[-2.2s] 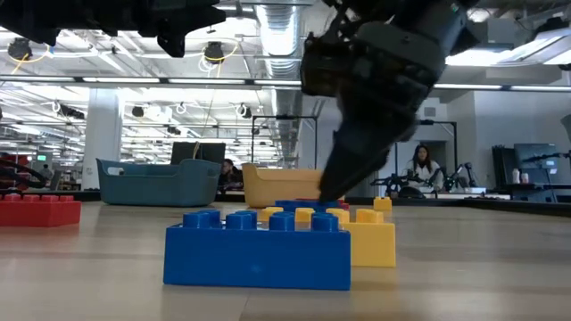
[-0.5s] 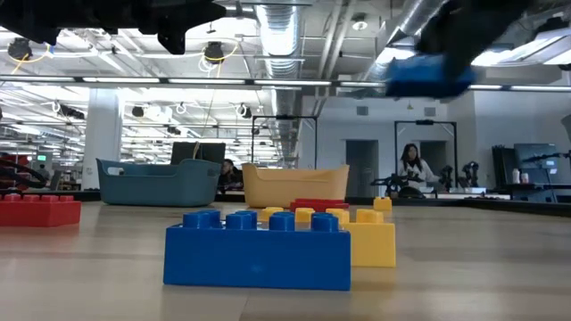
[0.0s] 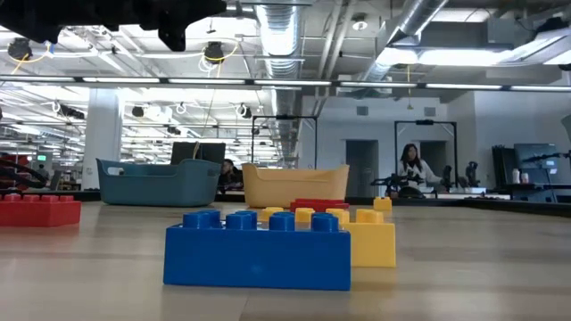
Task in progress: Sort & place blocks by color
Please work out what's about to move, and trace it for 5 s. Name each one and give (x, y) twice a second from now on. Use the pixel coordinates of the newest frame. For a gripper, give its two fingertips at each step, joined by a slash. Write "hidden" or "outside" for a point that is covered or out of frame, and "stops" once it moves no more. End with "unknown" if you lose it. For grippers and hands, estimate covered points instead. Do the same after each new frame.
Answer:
red block: (37, 211) (37, 211) (37, 211) (37, 211) (37, 211) (37, 211) (79, 184) (135, 148) (196, 121) (204, 157) hidden
robot's left gripper: (226, 4)/outside outside (201, 85)/(190, 68) (157, 111)/(143, 95) (129, 135)/(103, 103) (76, 197)/(27, 186) (61, 230)/(22, 236) (159, 143)/(156, 144) (196, 123)/(200, 123) (200, 154)/(210, 152) (214, 121)/(225, 115)
robot's right gripper: outside outside outside (380, 14)/(367, 48) (345, 46)/(342, 66) (345, 38)/(334, 66) (347, 43)/(335, 70) (344, 60)/(336, 83) (343, 59)/(336, 83) (340, 66)/(336, 88) (359, 136)/(379, 146)

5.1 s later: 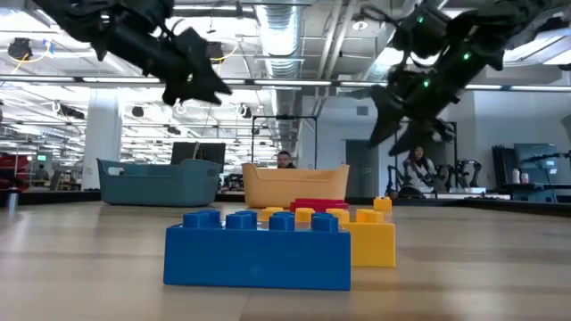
yellow block: (383, 206) (383, 206) (383, 206) (383, 207) (371, 180) (327, 138) (320, 152) hidden hidden hidden hidden
robot's left gripper: (221, 105)/(230, 97) (220, 82)/(226, 68) (213, 96)/(218, 84) (213, 95)/(218, 83) (213, 95)/(218, 83) (214, 94)/(218, 81) (215, 91)/(219, 78) (215, 91)/(219, 78) (215, 89)/(219, 76) (217, 93)/(219, 80) (219, 87)/(217, 70)
robot's right gripper: (367, 145)/(388, 154) (371, 165)/(395, 172) (361, 194)/(385, 200) (374, 214)/(399, 214) (376, 181)/(387, 181) (314, 138)/(323, 143) (307, 150)/(321, 157) (302, 145)/(321, 156) (297, 108)/(310, 120) (309, 128)/(320, 138) (315, 125)/(328, 137)

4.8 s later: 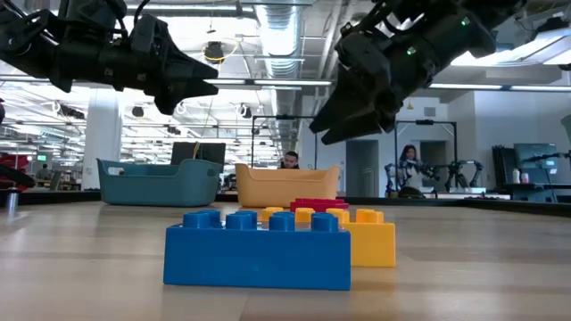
red block: (319, 209) (319, 209) (319, 209) (320, 209) (324, 208) (297, 161) (251, 84) (245, 71) (237, 78) (222, 98) (207, 118)
robot's left gripper: (218, 89)/(219, 75) (216, 78)/(209, 58) (209, 74)/(201, 53) (207, 81)/(200, 61) (208, 81)/(200, 61) (207, 80)/(198, 59) (205, 73)/(192, 47) (229, 74)/(216, 37) (254, 73)/(246, 45) (248, 92)/(246, 84) (202, 140)/(206, 139)
robot's right gripper: (312, 129)/(325, 142) (319, 120)/(334, 135) (315, 177)/(333, 181) (314, 197)/(334, 199) (317, 220)/(337, 218) (294, 169)/(304, 174) (246, 75)/(254, 88) (243, 66)/(251, 81) (243, 66)/(251, 83) (245, 54)/(257, 87) (283, 36)/(291, 76)

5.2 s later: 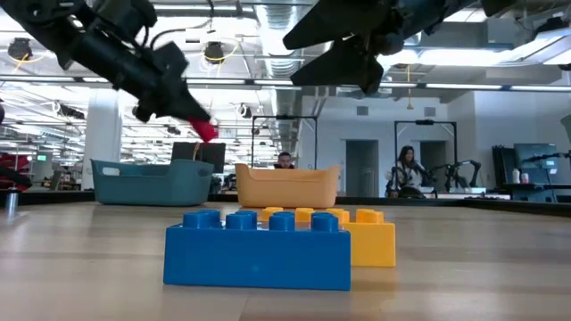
red block: (202, 126) (166, 152) hidden hidden hidden hidden hidden hidden hidden hidden hidden
yellow block: (327, 238) (327, 238) (327, 238) (327, 238) (327, 238) (316, 203) (298, 145) (284, 105) (287, 138) (290, 172) (291, 178)
robot's left gripper: (202, 124)/(207, 122) (170, 145)/(180, 144) (205, 80)/(210, 61) (205, 17)/outside (217, 41)/(210, 17) (217, 41)/(210, 17) (217, 42)/(210, 18) (217, 42)/(210, 19) (217, 42)/(210, 19) (213, 36)/(203, 11) (168, 30)/outside
robot's right gripper: (288, 45)/(296, 82) (288, 45)/(296, 81) (310, 56)/(311, 94) (352, 130)/(334, 151) (392, 238)/(361, 235) (363, 239)/(355, 232) (330, 173)/(329, 169) (296, 104)/(302, 107) (305, 134)/(315, 138) (303, 102)/(314, 113) outside/(324, 24)

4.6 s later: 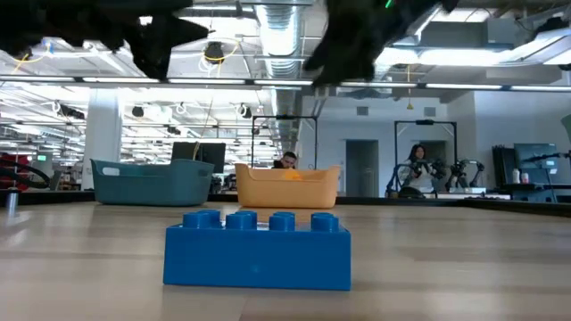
blue block: hidden hidden hidden hidden hidden hidden hidden (46, 7) (171, 8) (230, 19) (267, 13)
robot's left gripper: (209, 32)/(196, 6) (140, 23)/outside outside outside outside outside outside (44, 12)/outside (182, 13)/outside (234, 33)/(230, 20) (295, 21)/(293, 7)
robot's right gripper: (304, 76)/(313, 91) outside/(326, 24) outside/(334, 6) outside outside outside outside outside outside outside/(314, 8) outside/(312, 16)

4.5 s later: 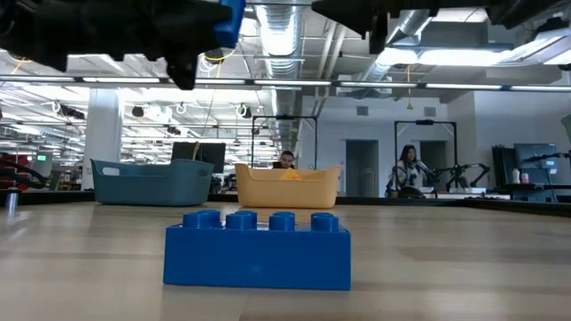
blue block: (230, 19) (267, 13) (304, 8) (326, 4) hidden hidden hidden hidden hidden hidden hidden
blue block: (257, 252) (257, 252) (257, 252) (257, 252) (257, 252) (257, 252) (257, 252) (257, 252) (258, 238) (262, 203) (293, 224)
robot's left gripper: (234, 33)/(230, 20) (295, 21)/(293, 7) outside (335, 16)/outside (318, 30)/outside (313, 18)/outside (305, 32)/outside (226, 43)/outside outside (200, 6)/outside (199, 8)/outside
robot's right gripper: outside/(314, 8) outside/(312, 16) outside/(313, 15) outside/(321, 2) outside outside outside outside/(423, 42) (337, 115)/(313, 152) (286, 217)/(276, 220) (312, 261)/(306, 250)

